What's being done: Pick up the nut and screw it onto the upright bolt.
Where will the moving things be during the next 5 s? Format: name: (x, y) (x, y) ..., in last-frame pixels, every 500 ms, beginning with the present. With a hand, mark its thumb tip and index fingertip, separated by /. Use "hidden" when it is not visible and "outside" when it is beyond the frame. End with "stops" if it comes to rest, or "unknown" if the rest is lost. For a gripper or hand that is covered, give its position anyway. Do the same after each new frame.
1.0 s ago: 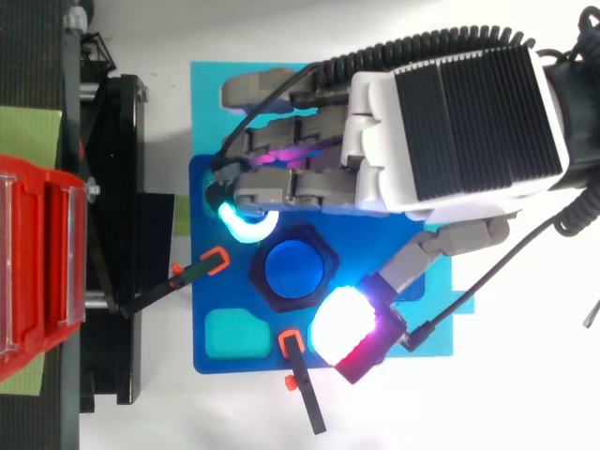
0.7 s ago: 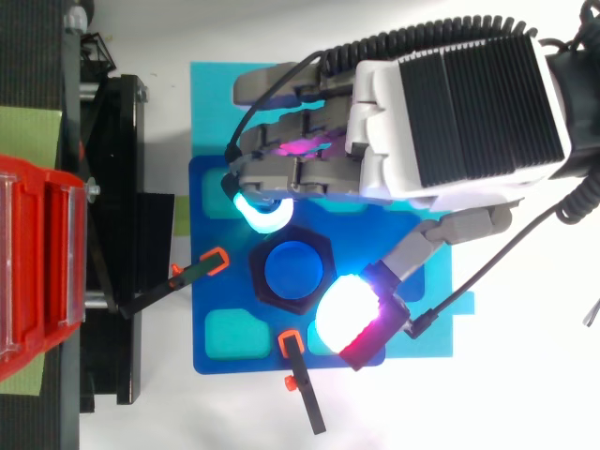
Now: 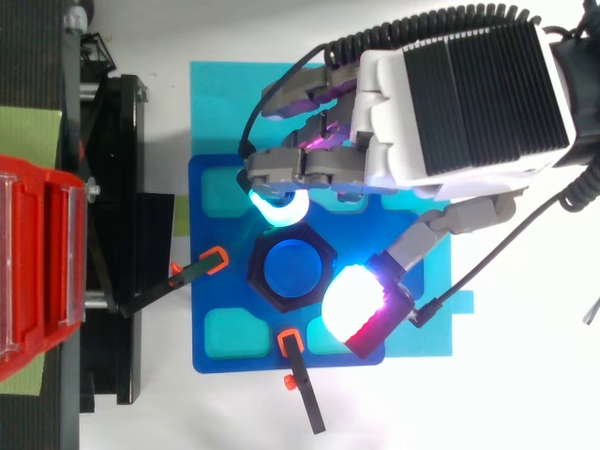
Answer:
robot hand with glowing fingertips: (337, 317)/(278, 214) (338, 318)/(291, 216) (328, 343)/(223, 219) (321, 375)/(208, 251) (327, 360)/(220, 244) (333, 344)/(232, 236) (338, 328)/(246, 227) (346, 314)/(247, 209) (357, 288)/(243, 177) (419, 243)/(297, 98) (513, 240)/(397, 75)

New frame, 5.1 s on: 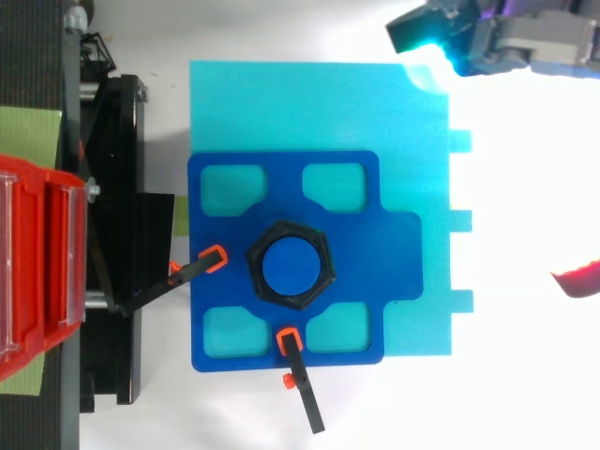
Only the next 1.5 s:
robot hand with glowing fingertips: (532, 242)/(418, 73) (543, 254)/(427, 76) (546, 275)/(418, 93) (529, 242)/(410, 101)

